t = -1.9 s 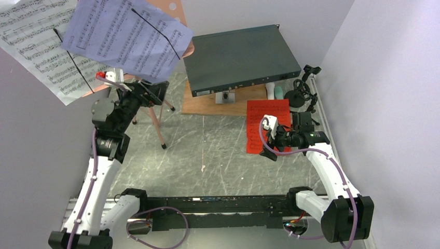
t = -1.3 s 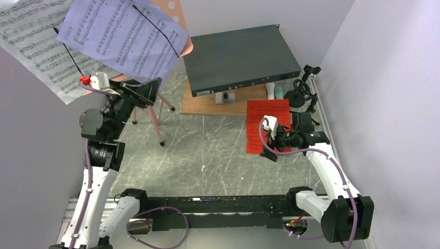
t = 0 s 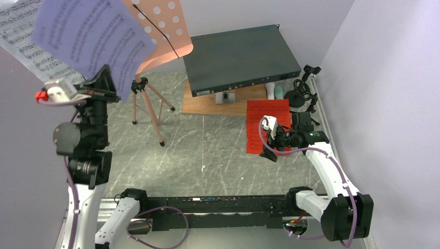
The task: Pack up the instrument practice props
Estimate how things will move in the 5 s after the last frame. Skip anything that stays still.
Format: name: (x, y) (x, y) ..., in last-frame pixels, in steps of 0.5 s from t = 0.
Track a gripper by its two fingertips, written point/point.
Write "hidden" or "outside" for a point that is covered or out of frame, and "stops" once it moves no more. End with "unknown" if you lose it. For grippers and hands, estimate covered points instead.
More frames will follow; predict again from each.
purple sheet music: (93, 40) (79, 52) (130, 73) (169, 94) (208, 115) (229, 126) (233, 131) (244, 133) (254, 132) (259, 131) (263, 130)
robot's left gripper: (107, 64)/(107, 64) (107, 80)/(107, 80) (136, 101)/(136, 101) (171, 111)/(171, 111) (189, 125)/(189, 125) (214, 140)/(214, 140) (223, 146)/(223, 146) (216, 140)/(221, 148) (195, 132)/(210, 144) stops
robot's right gripper: (260, 154)/(265, 137) (260, 155)/(265, 137) (259, 155)/(265, 137) (258, 157)/(262, 140) (256, 152)/(258, 133) (255, 136)/(254, 116) (256, 132)/(254, 117) (256, 124)/(256, 123) (273, 130)/(273, 130) (283, 115)/(283, 114) (278, 116)/(282, 112)

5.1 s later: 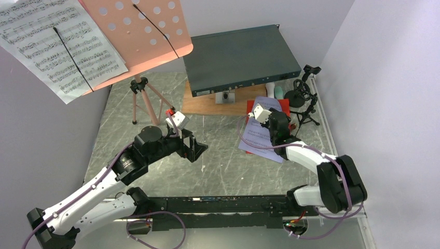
robot's left gripper: (192, 133)/(207, 146) (185, 126)/(201, 140) (165, 111)/(186, 124) (144, 102)/(170, 110) (131, 81)/(160, 89) (113, 59)/(143, 63) (109, 54)/(135, 55) (107, 56)/(129, 56) (98, 57)/(118, 53) (104, 62)/(121, 59) (102, 63)/(104, 63)
robot's right gripper: (279, 118)/(283, 112) (269, 128)/(279, 116) (255, 154)/(260, 137) (252, 162)/(255, 144) stops

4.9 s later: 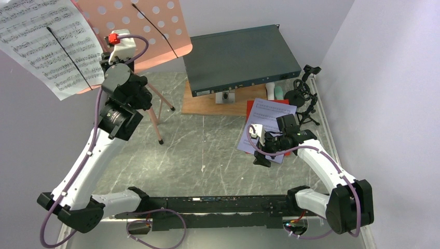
white sheet music: (50, 42) (50, 41) (66, 35) (67, 34) (69, 34) (70, 34) (67, 37) (63, 39) (63, 39) (63, 39) (60, 40)
robot's left gripper: (103, 63)/(106, 62) (107, 66)/(107, 66) (122, 70)/(122, 70) (121, 73)/(132, 73) (116, 77)/(138, 75) (120, 71)/(142, 68) (118, 72)/(137, 69) (119, 69)/(131, 67) (120, 68)/(136, 66) (118, 68)/(133, 66) (120, 68)/(126, 67)

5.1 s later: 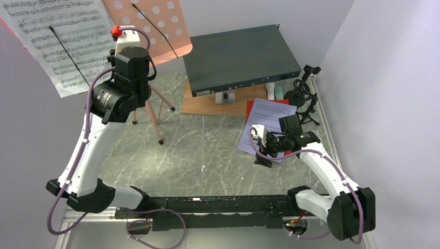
white sheet music: (59, 40) (58, 40) (58, 40) (69, 39) (84, 38) (98, 37) (140, 69) (185, 102) (230, 135) (235, 140) (239, 143)
white sheet music: (59, 39) (59, 39) (59, 39) (62, 38) (65, 38) (67, 37) (69, 37) stops
robot's left gripper: (120, 68)/(124, 67) (119, 69)/(121, 69) (122, 74)/(126, 73) (125, 75)/(125, 75) (136, 68)/(136, 68) (152, 71)/(152, 71) (163, 76)/(163, 76) (185, 92)/(185, 92) (211, 129)/(211, 129) (220, 140)/(220, 140) (228, 137)/(228, 137)
robot's right gripper: (255, 162)/(257, 145) (255, 162)/(257, 145) (255, 162)/(257, 144) (255, 162)/(257, 144) (255, 162)/(257, 144) (255, 161)/(257, 144) (255, 161)/(257, 144) (255, 162)/(258, 144) (255, 162)/(257, 145) (255, 163)/(257, 145) (257, 154)/(260, 135)

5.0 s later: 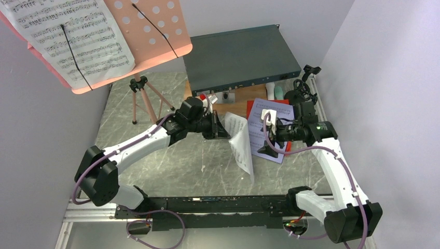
white sheet music: (240, 144) (249, 165) (252, 165) (251, 167) (243, 170) (243, 170) (242, 170) (241, 170) (239, 169) (237, 169) (234, 169)
robot's left gripper: (230, 137)/(230, 137) (242, 143)/(242, 143) (238, 160)/(238, 160) (238, 162)/(238, 162) (232, 162)/(233, 161) (202, 166)/(217, 162) (202, 161)/(216, 154) (216, 159)/(226, 153) (222, 161)/(222, 161) (225, 155)/(225, 155) (228, 160)/(228, 160)
robot's right gripper: (257, 151)/(260, 131) (255, 157)/(260, 140) (258, 145)/(265, 133) (252, 147)/(257, 141) (252, 150)/(261, 143) (250, 154)/(259, 144) (251, 156)/(253, 154) (250, 156)/(250, 155) (249, 156)/(250, 155) (252, 155)/(257, 138) (256, 159)/(255, 138)

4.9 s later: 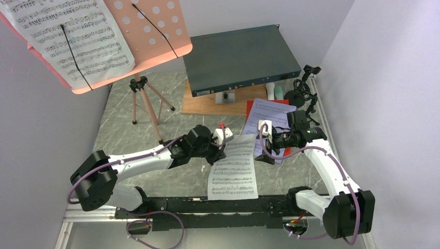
white sheet music: (233, 168) (236, 174) (236, 175) (236, 175) (243, 161) (253, 145) (266, 130) (262, 122) (266, 123) (260, 135) (259, 134)
robot's left gripper: (225, 156)/(225, 156) (231, 166)/(231, 166) (233, 164)/(233, 164) (227, 157)/(231, 165) (207, 141)/(221, 156) (203, 126)/(214, 144) (196, 130)/(205, 149) (196, 130)/(205, 149) (196, 130)/(205, 149) (195, 129)/(205, 149) (196, 127)/(207, 145)
robot's right gripper: (255, 159)/(256, 138) (256, 160)/(253, 139) (253, 161)/(250, 149) (252, 153)/(252, 153) (257, 145)/(257, 145) (269, 133)/(269, 133) (282, 118)/(282, 118) (275, 113)/(277, 109) (278, 116)/(286, 105) (267, 129)/(276, 115) (257, 153)/(262, 135)

